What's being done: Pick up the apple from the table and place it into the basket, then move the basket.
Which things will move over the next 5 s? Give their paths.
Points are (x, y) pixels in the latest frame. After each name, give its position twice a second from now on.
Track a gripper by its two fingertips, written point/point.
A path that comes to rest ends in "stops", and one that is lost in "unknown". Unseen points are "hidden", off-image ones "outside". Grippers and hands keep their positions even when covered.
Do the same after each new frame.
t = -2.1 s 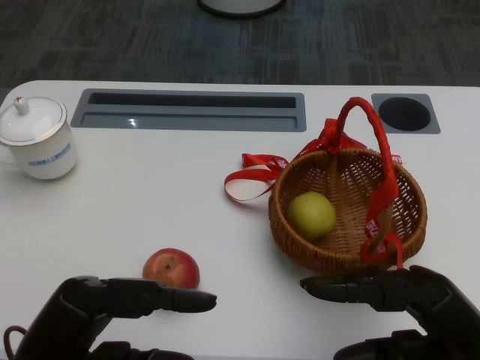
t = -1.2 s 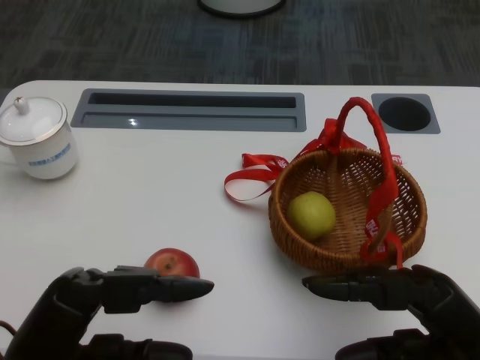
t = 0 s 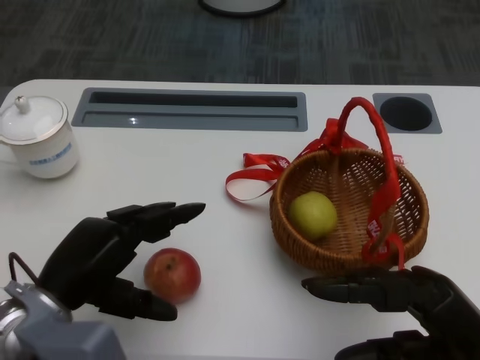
red apple: (171, 276) (173, 275) (175, 271) (176, 257) (176, 251) (200, 258) (223, 217) (271, 179) (305, 173) (329, 181) (348, 198)
left gripper: (176, 314)/(205, 205) (177, 314)/(202, 212) (181, 316)/(203, 222) (183, 295)/(203, 214) (190, 289)/(205, 209) (215, 299)/(231, 212) (240, 261)/(255, 167) (282, 224)/(306, 129) (315, 218)/(340, 128) (333, 218)/(358, 127) (332, 218)/(357, 115)
right gripper: (335, 358)/(303, 283) (336, 358)/(303, 286) (336, 358)/(303, 289) (337, 358)/(302, 290) (337, 358)/(302, 290) (335, 358)/(302, 291) (334, 358)/(300, 292) (332, 358)/(298, 292) (331, 358)/(296, 296) (331, 358)/(295, 299) (331, 358)/(294, 301)

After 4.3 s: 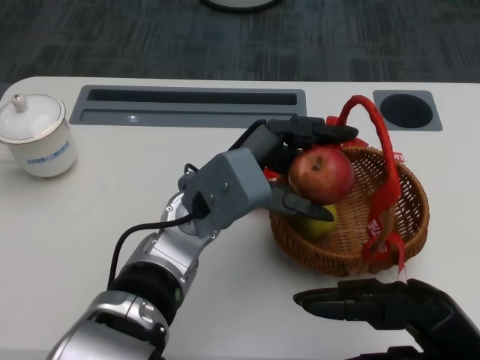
red apple: (322, 175) (340, 191) (359, 208) (366, 213) (365, 210) (364, 208) (366, 208) (366, 211) (366, 211) (365, 210) (362, 205)
left gripper: (333, 218)/(358, 132) (332, 218)/(357, 120) (332, 218)/(357, 108) (303, 238)/(328, 124) (256, 271)/(279, 158) (208, 304)/(231, 193) (184, 328)/(205, 221) (181, 335)/(202, 228) (184, 336)/(206, 231) (188, 339)/(211, 234) (189, 343)/(213, 237)
right gripper: (331, 358)/(295, 299) (331, 358)/(294, 300) (331, 358)/(293, 302) (339, 358)/(304, 299) (353, 356)/(321, 293) (366, 354)/(338, 287) (394, 341)/(369, 274) (432, 330)/(408, 260) (455, 298)/(431, 233) (444, 260)/(416, 201) (426, 247)/(394, 180)

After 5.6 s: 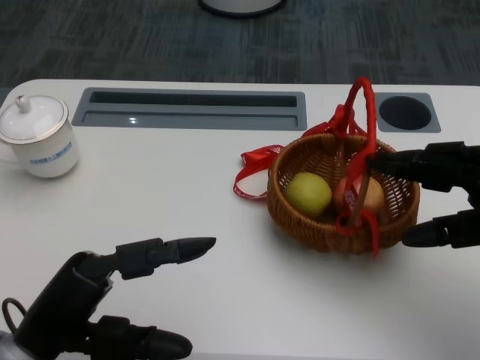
red apple: (359, 198) (359, 193) (359, 193) (359, 193) (359, 193) (359, 193) (358, 193) (357, 193) (366, 186) (392, 166) (417, 147)
wicker basket with red ribbon: (343, 182) (347, 180) (347, 180) (347, 180) (347, 180) (347, 180) (346, 180) (345, 180) (354, 172) (379, 152) (404, 132)
green apple: (308, 195) (312, 200) (312, 200) (312, 200) (312, 200) (312, 200) (312, 200) (311, 200) (321, 190) (348, 166) (375, 143)
left gripper: (191, 347)/(215, 240) (193, 347)/(217, 239) (196, 346)/(221, 240) (197, 349)/(223, 243) (199, 352)/(224, 245) (201, 355)/(226, 248) (202, 357)/(226, 250) (202, 358)/(225, 252) (201, 358)/(223, 253) (198, 358)/(221, 254) (196, 358)/(218, 255)
right gripper: (403, 238)/(367, 160) (428, 258)/(392, 186) (436, 270)/(396, 210) (438, 259)/(397, 201) (423, 250)/(379, 196) (407, 242)/(361, 191) (398, 243)/(364, 200) (392, 247)/(372, 212) (395, 240)/(384, 208) (412, 215)/(402, 181) (428, 191)/(419, 154)

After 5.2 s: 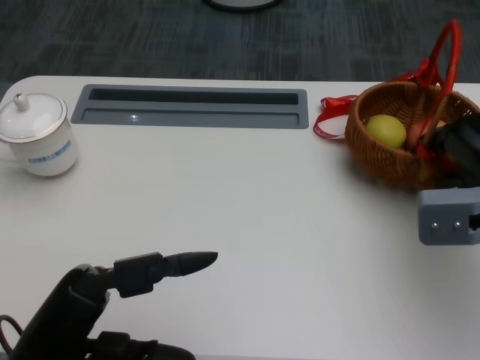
red apple: (427, 139) (433, 139) (439, 139) (433, 140) stops
green apple: (385, 133) (387, 128) (389, 123) (384, 129) stops
left gripper: (195, 358)/(217, 255) (193, 358)/(216, 260) (192, 358)/(215, 265) (196, 358)/(220, 265) (199, 358)/(223, 263) (200, 358)/(224, 261) (198, 358)/(222, 259) (194, 355)/(218, 256) (192, 353)/(216, 254) (191, 351)/(214, 252) (190, 350)/(213, 250)
right gripper: (435, 181)/(426, 143) (439, 168)/(425, 130) (443, 155)/(424, 117) (441, 160)/(427, 105) (461, 157)/(440, 92) (477, 152)/(465, 79) outside outside outside outside (331, 324)/(293, 231)

